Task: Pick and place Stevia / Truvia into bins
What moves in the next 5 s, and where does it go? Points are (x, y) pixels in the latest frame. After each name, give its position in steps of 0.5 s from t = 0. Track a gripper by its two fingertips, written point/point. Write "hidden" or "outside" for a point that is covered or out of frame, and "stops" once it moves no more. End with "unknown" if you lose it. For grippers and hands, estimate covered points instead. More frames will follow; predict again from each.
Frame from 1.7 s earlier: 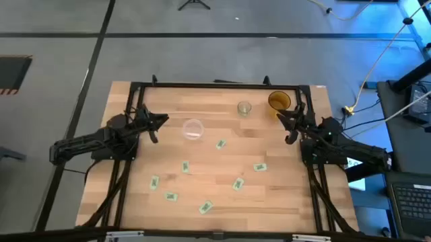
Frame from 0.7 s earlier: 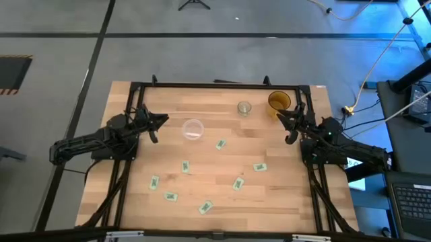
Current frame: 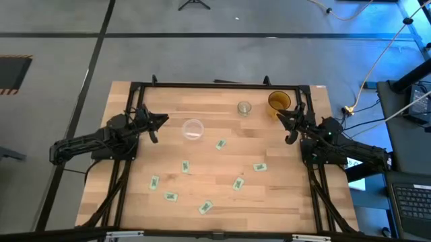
robot's left gripper: (168, 115)/(169, 117) (168, 115)/(169, 117) (168, 115)/(169, 117) (169, 116)/(169, 118) (167, 112)/(169, 116) (173, 119)/(172, 125) (179, 149)/(179, 155) (181, 158)/(182, 165) (183, 160)/(183, 166) stops

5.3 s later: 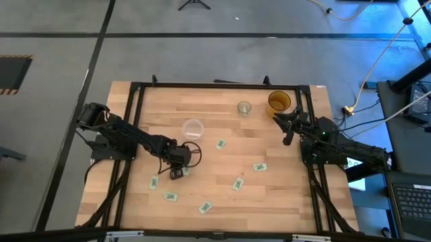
green sweetener packet: (186, 169) (187, 169) hidden hidden hidden hidden hidden hidden (193, 136) hidden hidden
robot's left gripper: (179, 161)/(180, 166) (188, 161)/(189, 165) (189, 164)/(189, 169) (189, 166)/(190, 171) (190, 167)/(191, 170) (191, 168)/(191, 170) (189, 165)/(189, 166) (194, 159)/(194, 160) (192, 126)/(192, 127) stops

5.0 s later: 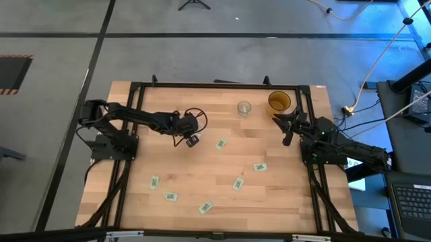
robot's left gripper: (191, 128)/(193, 130) (191, 122)/(194, 125) (191, 153)/(190, 157) (185, 186)/(184, 189) (176, 191)/(174, 197) (177, 195)/(175, 201) (177, 195)/(175, 200) (177, 195)/(176, 199) (177, 195)/(176, 197) (174, 192)/(174, 193) (187, 160)/(187, 162)

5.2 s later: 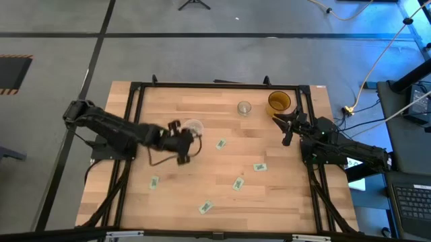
robot's left gripper: (191, 140)/(191, 142) (195, 127)/(196, 128) (196, 128)/(197, 130) (196, 126)/(197, 130) (174, 157)/(174, 161) (158, 173)/(157, 177) (159, 174)/(158, 178) (158, 175)/(157, 180) stops

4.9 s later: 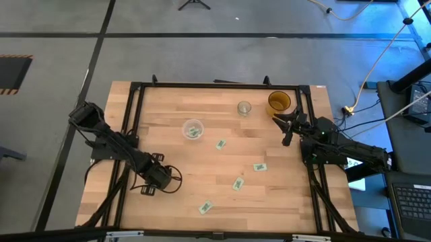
green sweetener packet: hidden hidden hidden hidden hidden (178, 168) (185, 152) (194, 130) hidden hidden hidden
robot's left gripper: (157, 177)/(156, 180) (157, 177)/(157, 180) (158, 177)/(157, 180) (159, 178)/(158, 180) (158, 180)/(158, 180) (166, 175)/(166, 175) (184, 131)/(184, 131) (191, 127)/(191, 127) stops

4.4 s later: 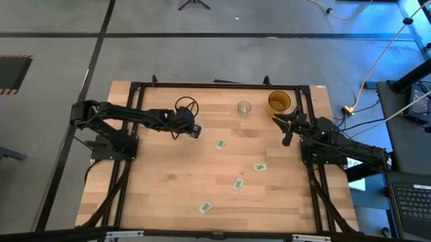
robot's left gripper: (193, 126)/(193, 126) (193, 126)/(193, 127) (191, 125)/(193, 126) (196, 124)/(198, 126) (205, 120)/(207, 122) (206, 121)/(208, 127) (207, 148)/(206, 157) (212, 181)/(210, 189) (212, 199)/(210, 206) stops

